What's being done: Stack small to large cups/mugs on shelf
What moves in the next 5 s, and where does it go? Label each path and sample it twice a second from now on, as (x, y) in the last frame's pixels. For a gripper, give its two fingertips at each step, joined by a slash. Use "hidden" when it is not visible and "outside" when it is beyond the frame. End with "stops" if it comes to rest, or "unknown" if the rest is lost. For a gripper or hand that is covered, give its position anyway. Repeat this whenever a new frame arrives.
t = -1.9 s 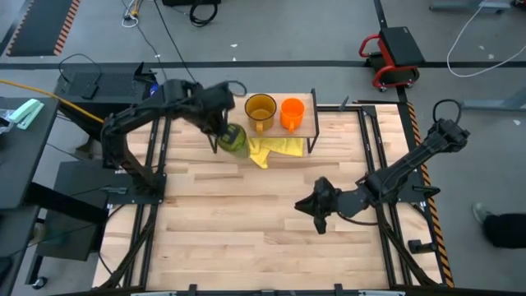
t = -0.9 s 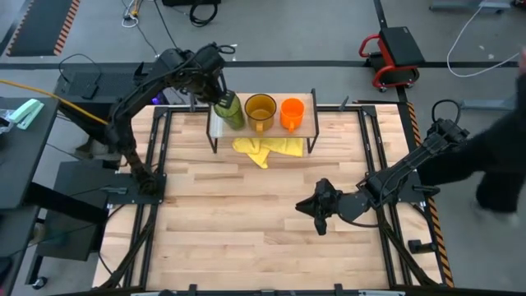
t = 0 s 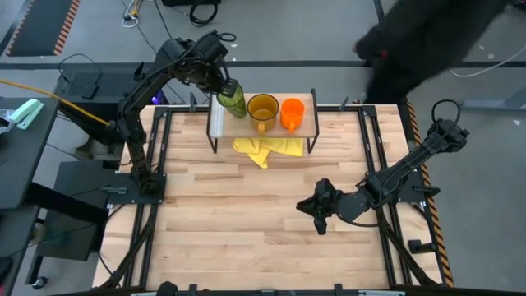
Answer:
green translucent cup: (232, 99) (232, 99) (221, 105) (220, 108) (224, 109) (227, 108) stops
robot's left gripper: (220, 92)/(220, 92) (219, 91)/(219, 91) (212, 92)/(212, 92) (205, 102)/(205, 102) (209, 96)/(209, 96) (215, 98)/(215, 98) (216, 97)/(219, 98) (217, 90)/(221, 92) (203, 85)/(207, 86) (195, 98)/(197, 99) (198, 114)/(201, 116)
robot's right gripper: (296, 208)/(297, 205) (297, 208)/(297, 205) (296, 208)/(297, 205) (295, 206)/(296, 203) (295, 204)/(296, 202) (295, 204)/(296, 201) (295, 203)/(296, 201) (295, 204)/(296, 201) (295, 204)/(296, 201) (309, 208)/(308, 205) (353, 215)/(350, 211)

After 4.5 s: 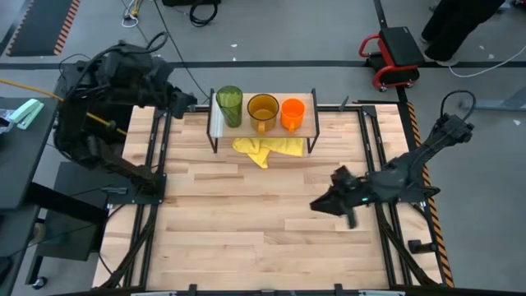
robot's left gripper: (195, 98)/(197, 99) (198, 114)/(201, 116) (220, 145)/(221, 149) (205, 138)/(205, 142) (187, 136)/(186, 139) (170, 134)/(169, 138) (167, 139)/(165, 143) (179, 146)/(178, 149) (194, 158)/(192, 161) (200, 165)/(200, 168) (202, 170)/(202, 174)
robot's right gripper: (309, 208)/(308, 205) (353, 215)/(350, 211) (389, 231)/(383, 228) (397, 200)/(392, 197) (421, 169)/(417, 165) (429, 159)/(425, 154) (438, 153)/(434, 148) (400, 160)/(397, 156) (365, 172)/(362, 169) (343, 181)/(341, 178) (333, 191)/(331, 188)

